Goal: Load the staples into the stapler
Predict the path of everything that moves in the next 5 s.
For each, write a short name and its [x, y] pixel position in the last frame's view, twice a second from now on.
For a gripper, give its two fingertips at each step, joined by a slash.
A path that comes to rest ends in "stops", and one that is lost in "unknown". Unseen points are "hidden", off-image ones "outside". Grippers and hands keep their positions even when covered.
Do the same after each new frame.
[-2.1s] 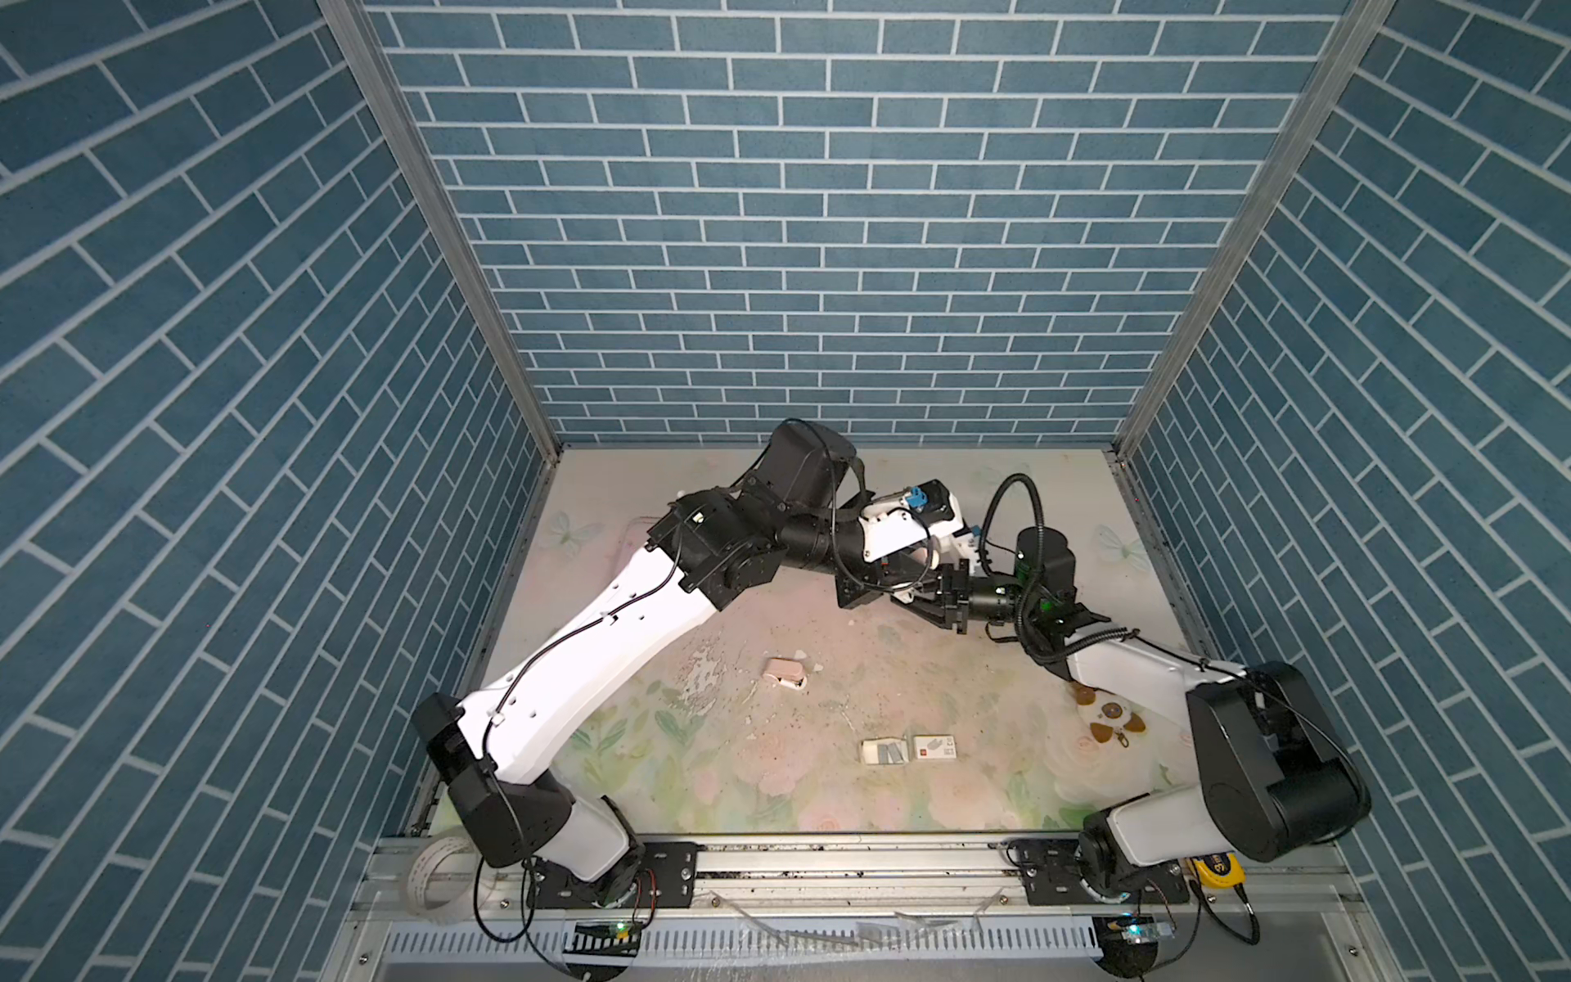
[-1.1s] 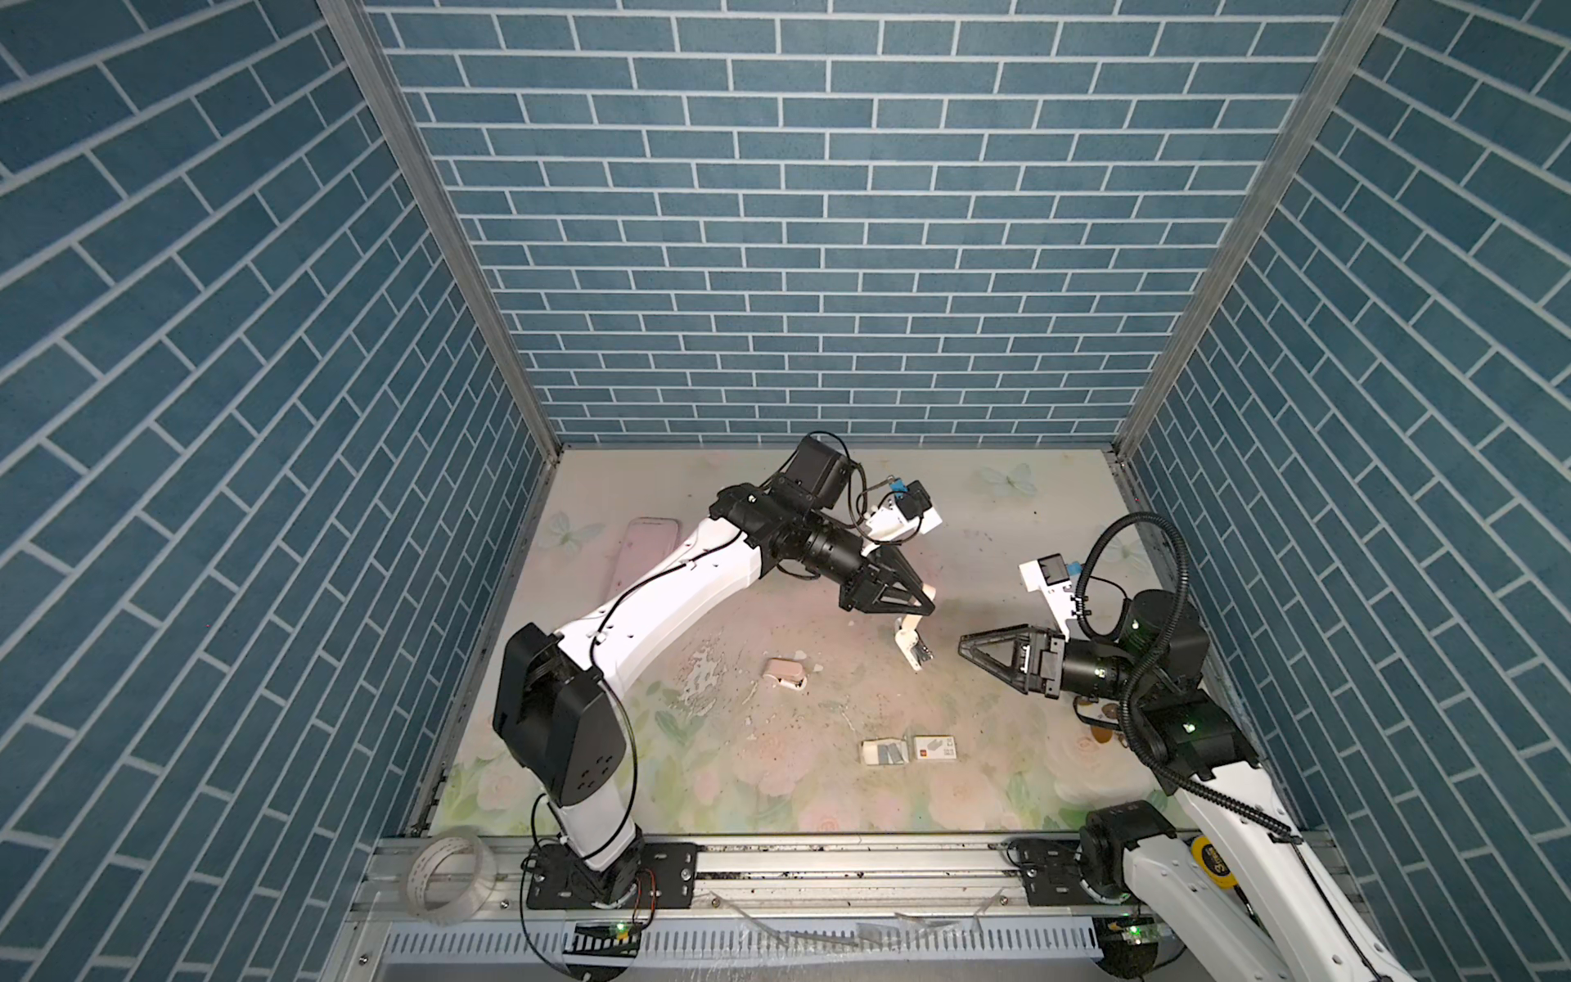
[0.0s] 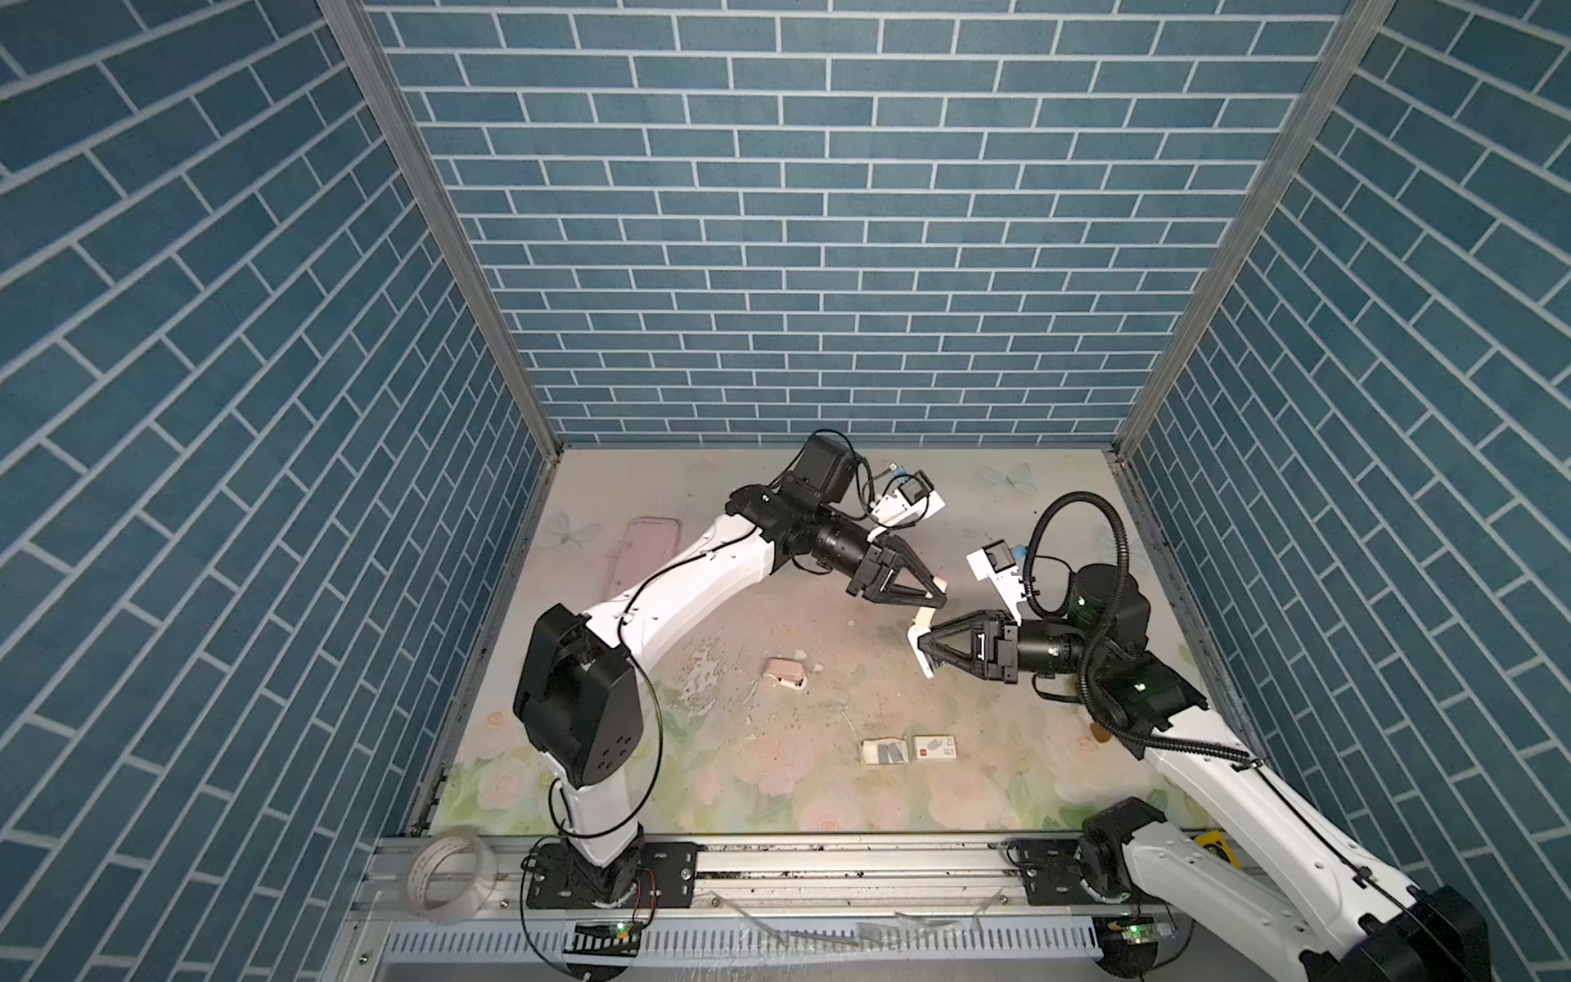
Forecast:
robot's left gripper: [944, 595]/[944, 601] [946, 593]/[945, 599] [943, 592]/[942, 598] [936, 589]/[936, 605] [856, 542]/[867, 574] [791, 560]/[808, 601] [788, 577]/[804, 617] [787, 602]/[797, 644] [780, 610]/[787, 655] [788, 628]/[789, 673] [803, 647]/[795, 687]
robot's right gripper: [920, 639]/[920, 636] [917, 635]/[917, 631] [910, 632]/[910, 628] [907, 631]/[908, 628] [908, 627]/[915, 626] [919, 649]/[931, 647] [908, 665]/[920, 660] [895, 668]/[916, 658] [897, 664]/[923, 652] [922, 652]/[943, 644] [962, 688]/[979, 688]

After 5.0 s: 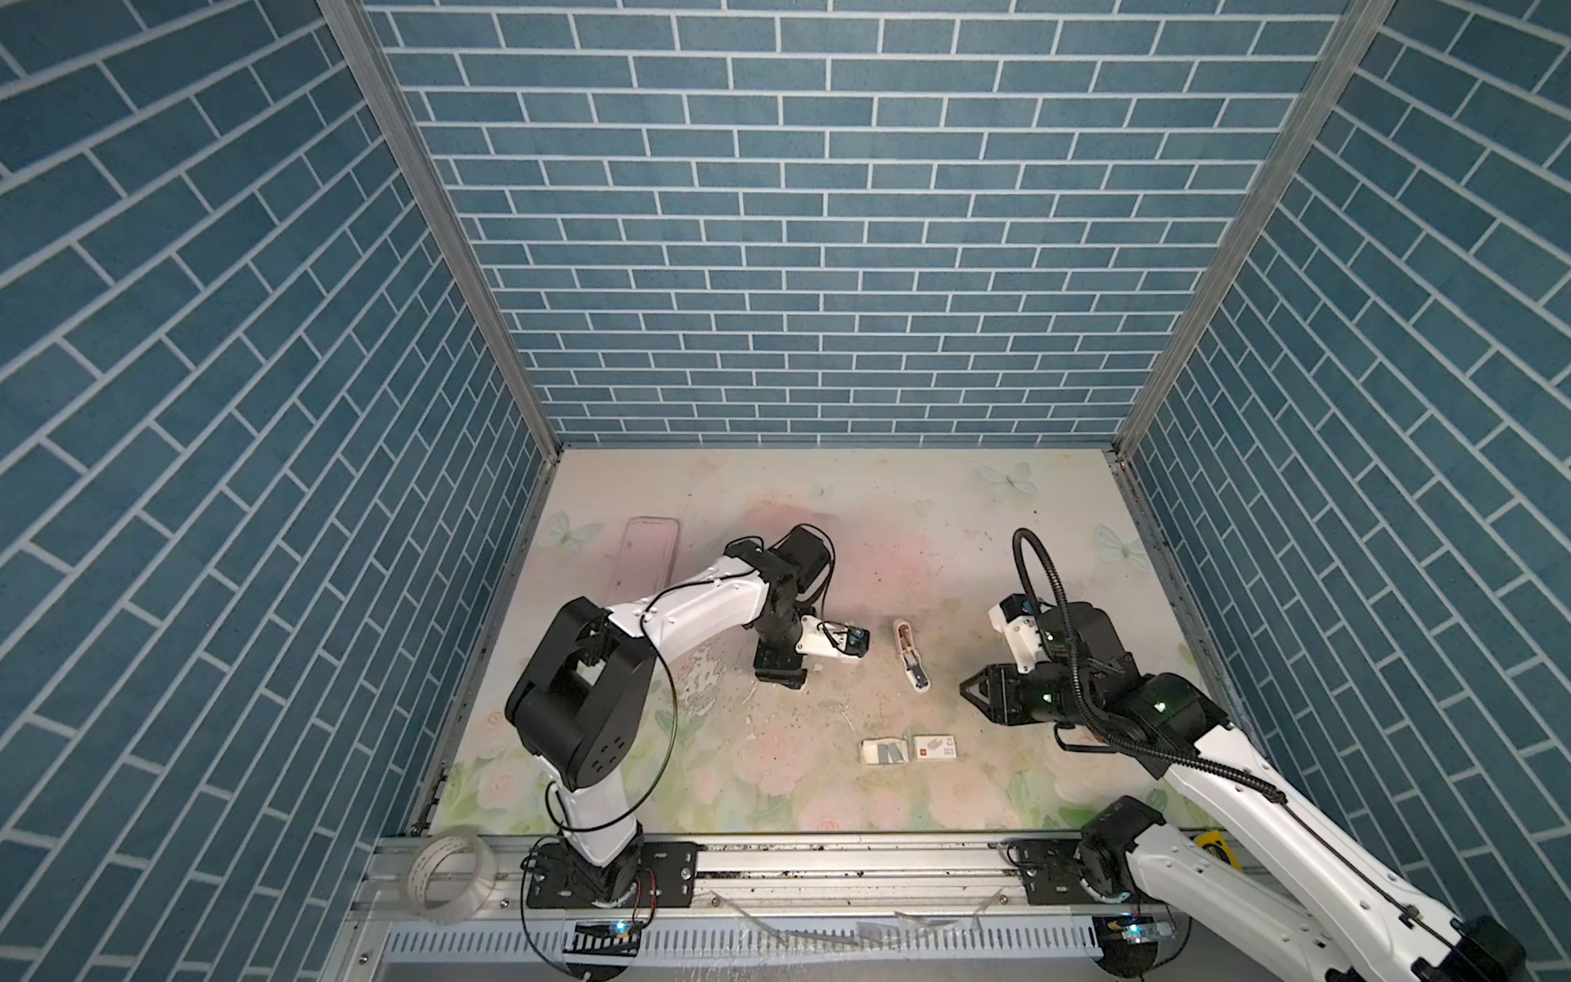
pink mini stapler: hidden hidden [783, 673] [788, 663] [810, 646] [822, 636] [826, 635] [827, 632] [827, 627] stops
robot's left gripper: [803, 647]/[795, 687] [800, 659]/[793, 687] [799, 665]/[795, 682] [803, 652]/[801, 667] [818, 632]/[818, 648] [831, 621]/[832, 637] [833, 620]/[834, 636] [834, 620]/[835, 635] [835, 610]/[837, 626] [837, 594]/[840, 610] [862, 563]/[867, 579]
robot's right gripper: [962, 688]/[979, 688] [960, 678]/[973, 679] [959, 681]/[970, 681] [933, 660]/[944, 663] [884, 625]/[893, 631] [850, 629]/[855, 633] [846, 629]/[850, 632] [846, 634]/[850, 637] [844, 631]/[846, 633] [842, 617]/[843, 619] [836, 620]/[838, 623]

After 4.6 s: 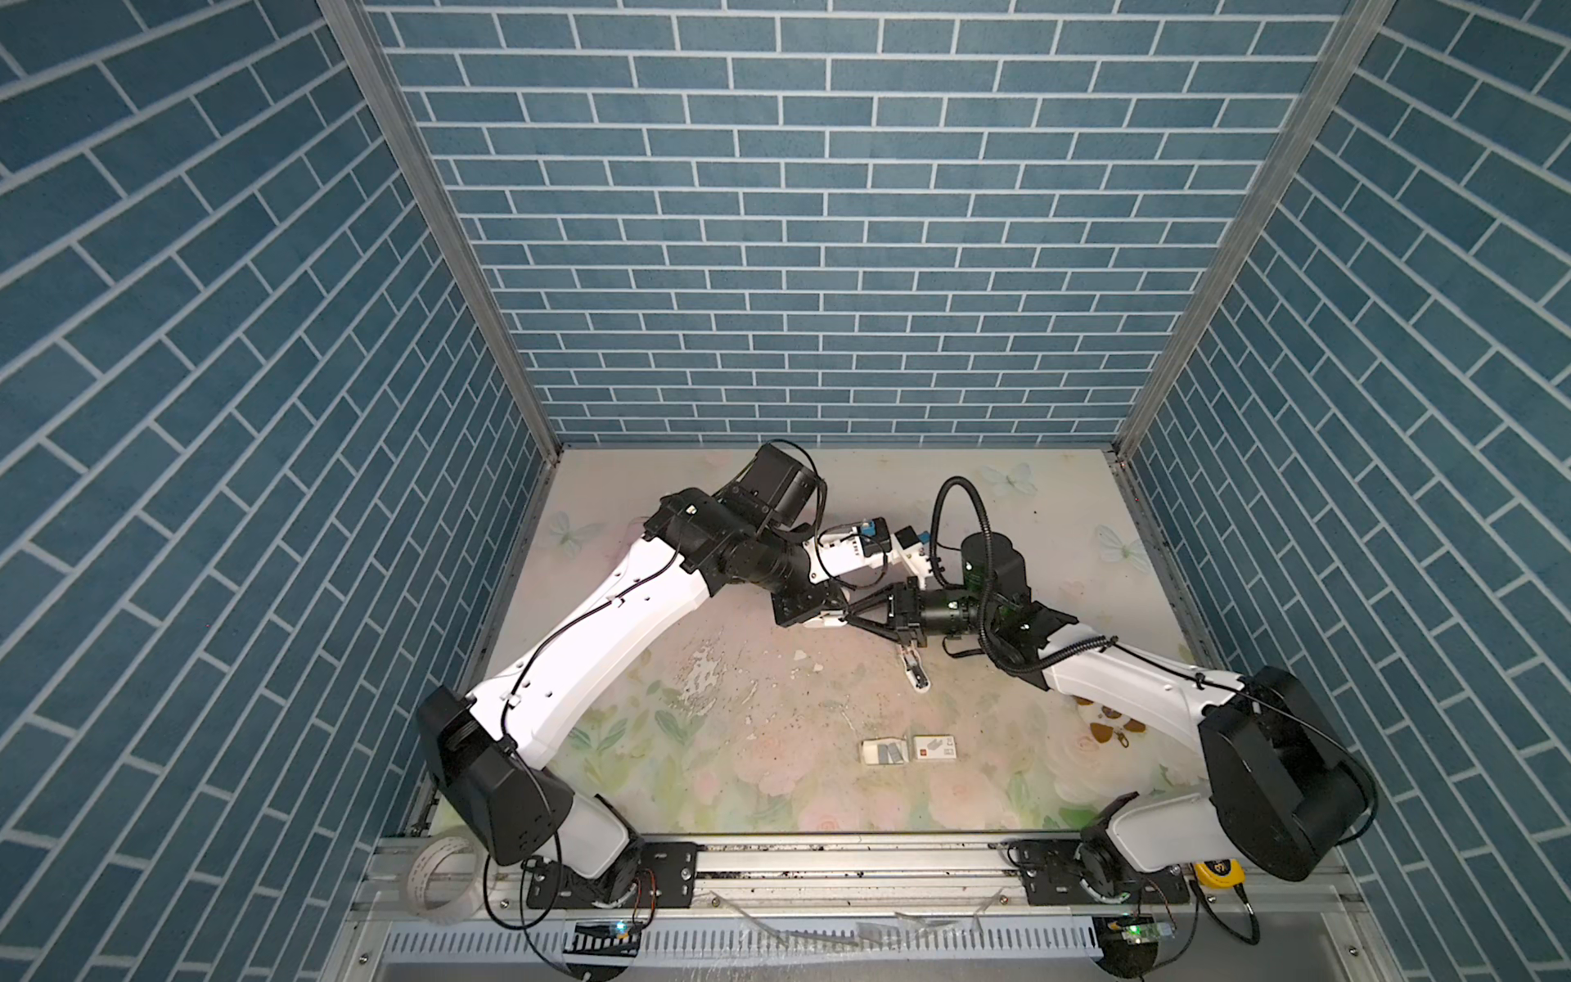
pink mini stapler: [827, 614] [827, 615] [827, 616] [844, 638] [856, 646] [862, 645] [862, 638] [862, 626] [865, 626] [874, 643] hidden
robot's left gripper: [841, 589]/[844, 604] [865, 560]/[869, 576] [850, 585]/[855, 601] [863, 608]/[866, 622] [875, 606]/[877, 618] [882, 602]/[884, 612] [879, 599]/[880, 607] [854, 580]/[864, 610] [753, 510]/[786, 538] [732, 508]/[769, 533] [736, 525]/[771, 551]
robot's right gripper: [842, 616]/[843, 618] [835, 619]/[837, 622] [861, 649]/[871, 654] [871, 659]/[879, 653] [864, 651]/[870, 642] [853, 647]/[857, 638] [847, 643]/[848, 636] [843, 633]/[847, 628] [860, 633]/[869, 630] [864, 653]/[876, 649] [854, 664]/[867, 659]

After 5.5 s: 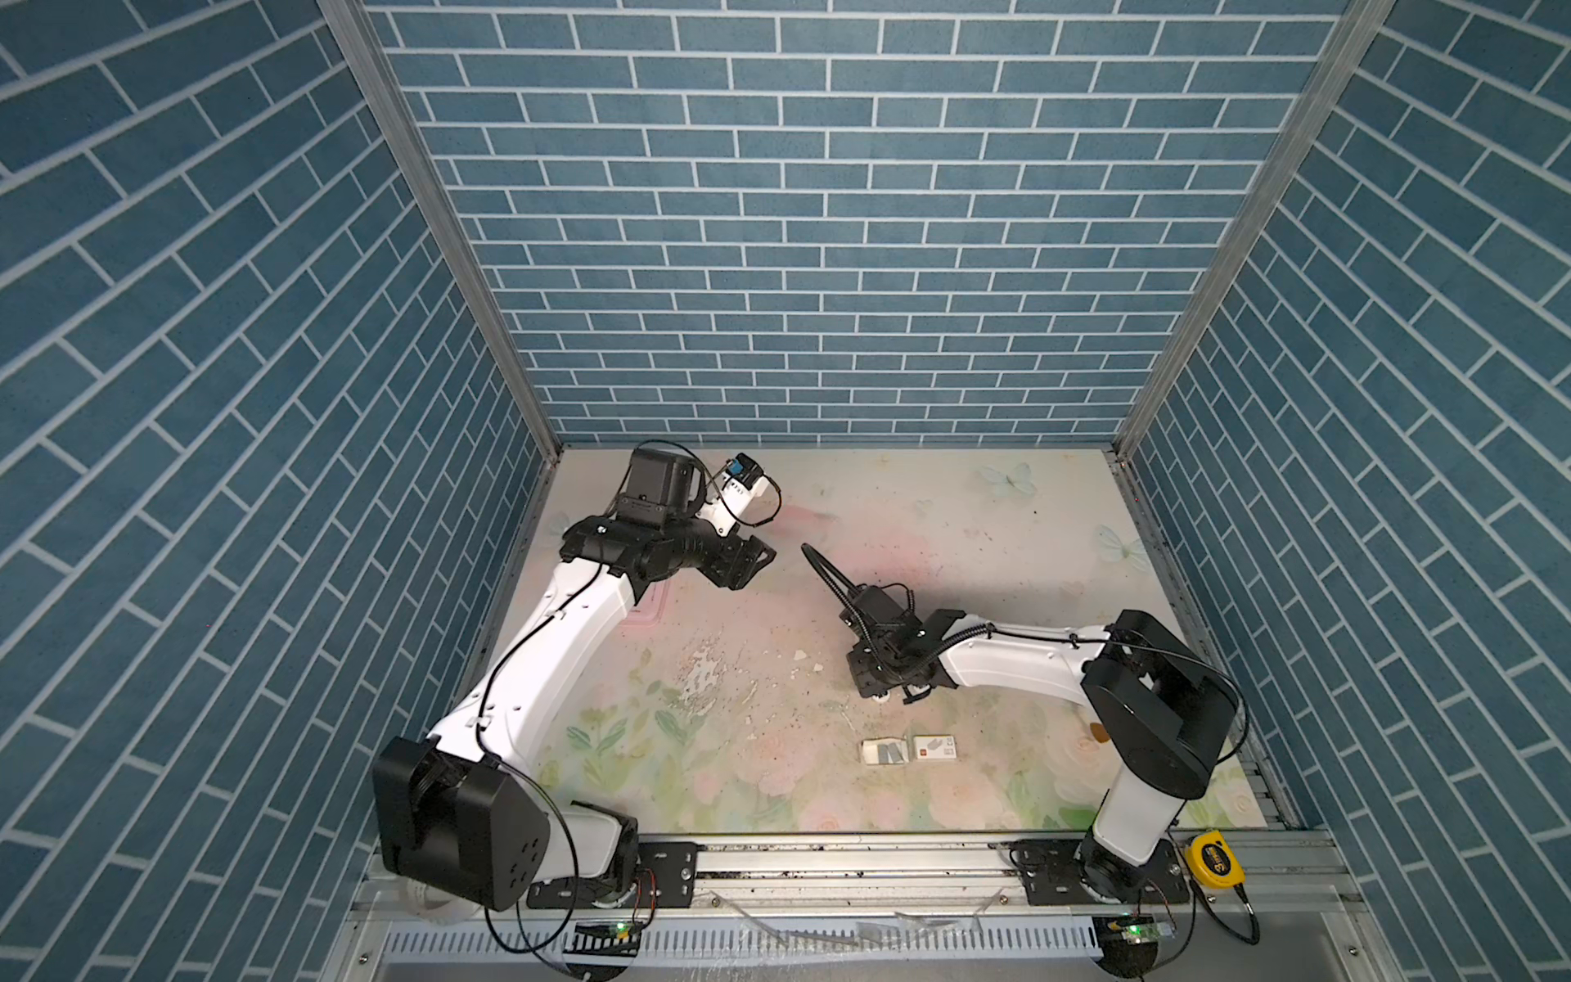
robot's right gripper: [859, 672]/[872, 666] [855, 673]/[876, 664] [854, 667]/[876, 657] [873, 675]/[895, 667] [869, 737]/[888, 732] [874, 747]/[889, 745] stops

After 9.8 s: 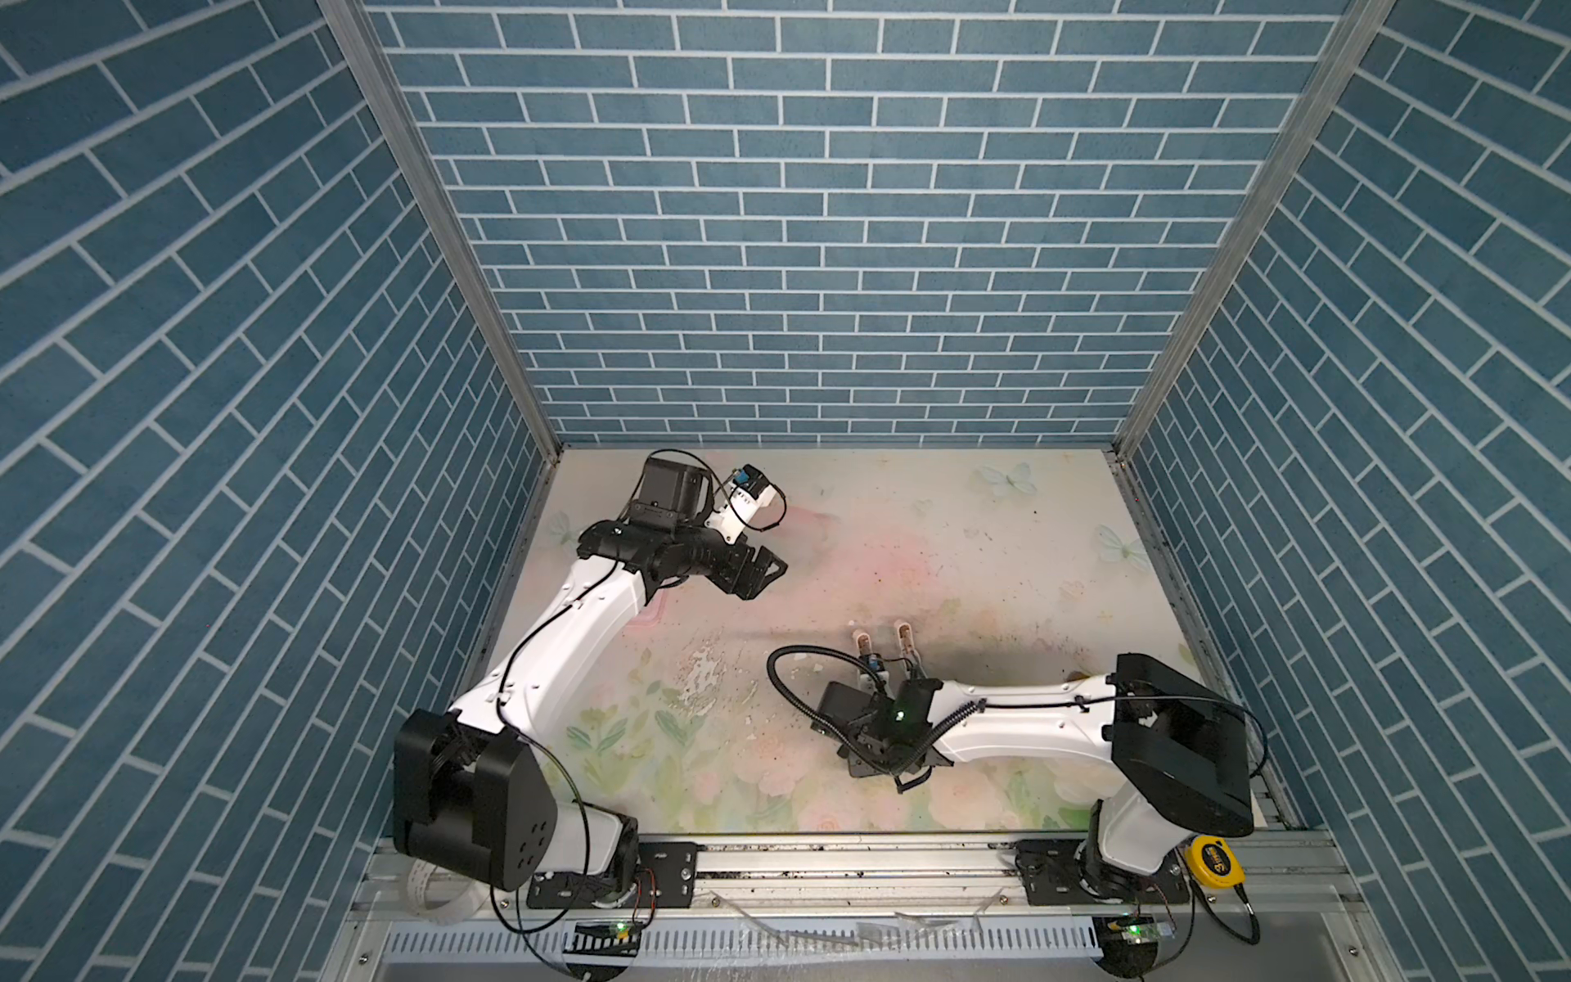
robot's left gripper: [746, 540]/[784, 567] [746, 541]/[784, 569] [746, 543]/[784, 570] [744, 574]/[781, 596] [751, 619]/[786, 630] [776, 648]/[808, 656] [792, 668]/[824, 680] [803, 694]/[835, 707] [819, 705]/[849, 720] stops

